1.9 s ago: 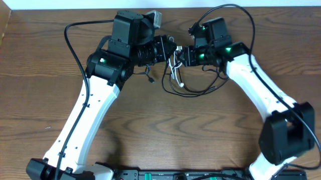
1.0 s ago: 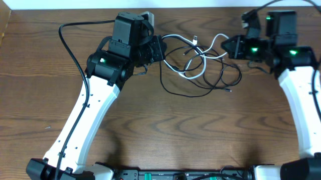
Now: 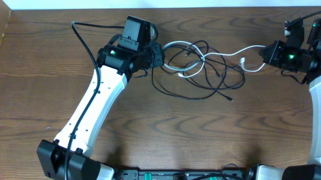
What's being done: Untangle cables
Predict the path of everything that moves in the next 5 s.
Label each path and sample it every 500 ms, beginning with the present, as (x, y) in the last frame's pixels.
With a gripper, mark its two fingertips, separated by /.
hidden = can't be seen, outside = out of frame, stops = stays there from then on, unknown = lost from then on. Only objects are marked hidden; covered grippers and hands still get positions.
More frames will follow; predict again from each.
white cable: (206, 58) (224, 66) (223, 66) (223, 66) (223, 66) (223, 66) (215, 59) (206, 60) (189, 61) stops
tangled black cables: (199, 71) (203, 75) (203, 75) (203, 75) (203, 75) (202, 75) (190, 73) (182, 70) (181, 69) (183, 68) (181, 70)
robot's left gripper: (156, 57)/(164, 55) (150, 56)/(170, 56) (165, 54)/(183, 57) (196, 59)/(211, 70) (200, 64)/(214, 75) (203, 67)/(210, 73) (179, 50)/(180, 51) (168, 40)/(169, 41) (172, 39)/(173, 39) (184, 31)/(185, 31) (185, 32)/(186, 32)
robot's right gripper: (260, 51)/(260, 51) (257, 52)/(257, 52) (256, 52)/(256, 52) (254, 53)/(254, 53) (254, 54)/(254, 54) (254, 54)/(254, 54) (254, 56)/(254, 56) (247, 66)/(247, 66) (238, 55)/(252, 59) (209, 44)/(221, 38) (187, 51)/(193, 47)

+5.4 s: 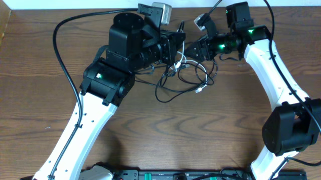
white cable: (188, 62) (186, 63) (182, 62) (174, 60) (173, 60) (171, 58) (182, 53) (203, 46) (232, 36) (224, 34) (244, 34)
tangled black cables: (179, 73) (176, 75) (175, 75) (170, 74) (170, 74) (170, 78) (172, 82) (180, 83) (192, 82) stops
robot's left gripper: (183, 35)/(184, 35) (181, 35)/(182, 35) (173, 30)/(174, 30) (156, 23)/(157, 22) (154, 23)/(155, 23) (151, 33)/(157, 29) (142, 41)/(150, 37) (151, 50)/(166, 47) (159, 52)/(173, 52) (169, 58)/(184, 63) (170, 62)/(185, 67)
robot's right gripper: (184, 53)/(191, 47) (188, 45)/(195, 39) (186, 47)/(192, 40) (170, 58)/(172, 48) (151, 60)/(152, 55) (160, 48)/(160, 48) (192, 37)/(192, 37) (225, 6)/(225, 6) outside outside outside

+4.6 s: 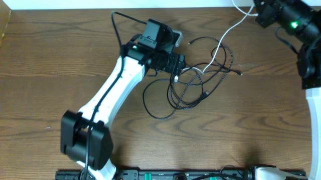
white cable: (225, 34) (249, 34) (259, 49) (278, 51) (300, 67) (296, 31) hidden hidden hidden hidden hidden
robot's right gripper: outside outside (281, 17)/(281, 17) outside outside outside outside (320, 22)/outside outside outside outside

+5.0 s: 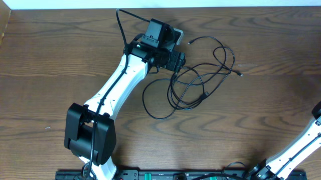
robot's left gripper: (170, 56)/(184, 62) (170, 56)/(184, 62) (170, 56)/(184, 62) (170, 56)/(185, 62) (170, 56)/(184, 62) (170, 57)/(184, 62) (170, 57)/(185, 62) (168, 56)/(183, 61) (167, 56)/(183, 61) (164, 55)/(179, 61) (158, 57)/(174, 63)
robot's right gripper: outside outside outside outside outside outside outside outside outside (305, 7)/outside (251, 20)/(275, 25)

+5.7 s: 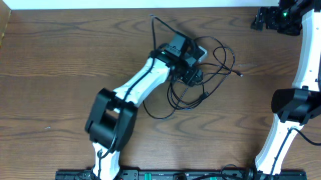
tangled black cables: (192, 82) (192, 82) (192, 82) (189, 80) (184, 77) (177, 78) (166, 74) (156, 71) (149, 70) stops
robot's left gripper: (190, 69)/(202, 78) (195, 75)/(206, 83) (196, 76)/(204, 83) (199, 79)/(200, 80) (193, 37)/(194, 37) (182, 6)/(183, 6) outside outside outside outside outside
robot's right gripper: (252, 26)/(277, 30) (252, 26)/(277, 30) (252, 26)/(277, 30) (252, 26)/(277, 30) (250, 26)/(274, 30) (231, 29)/(254, 30) (222, 30)/(244, 29) (205, 36)/(223, 34) (171, 58)/(186, 53) (145, 53)/(158, 47) (144, 64)/(146, 63)

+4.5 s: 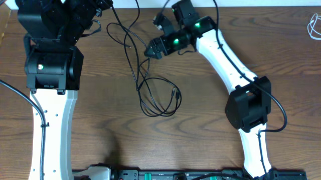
tangled black cables: (147, 69) (146, 69) (173, 54) (199, 35) (194, 45) (189, 54) (188, 56) stops
robot's left gripper: outside outside outside (55, 32)/(56, 31) (77, 45)/(78, 45) (99, 45)/(114, 43) (142, 51)/(155, 54) (174, 37)/(190, 41) (186, 42)/(188, 43) (171, 41)/(172, 41) (176, 30)/(181, 30)
robot's right gripper: (145, 53)/(158, 47) (144, 64)/(146, 63) (206, 36)/(206, 36) (254, 19)/(254, 19) (260, 18)/(260, 18) (224, 21)/(224, 21) (226, 19)/(226, 19) (226, 22)/(226, 22) (226, 23)/(226, 23) (227, 25)/(227, 25) (220, 34)/(220, 34)

